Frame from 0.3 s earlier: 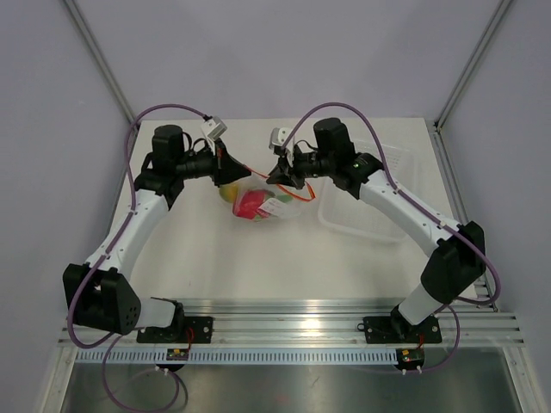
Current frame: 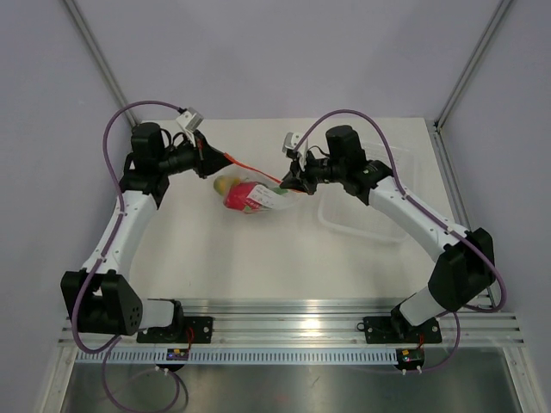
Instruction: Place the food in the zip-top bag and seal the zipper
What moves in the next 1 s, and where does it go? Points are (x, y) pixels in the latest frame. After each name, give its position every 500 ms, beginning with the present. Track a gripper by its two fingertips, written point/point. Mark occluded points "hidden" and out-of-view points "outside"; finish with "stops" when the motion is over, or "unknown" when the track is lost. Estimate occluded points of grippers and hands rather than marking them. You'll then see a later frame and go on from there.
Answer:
clear zip-top bag with orange zipper and toy food: (256, 188) (244, 182) (242, 157)
robot's left gripper: (233, 159)/(233, 159) (213, 151)/(213, 151) (212, 125)/(212, 125)
robot's right gripper: (282, 183)/(282, 183) (296, 190)/(296, 190) (292, 160)/(292, 160)

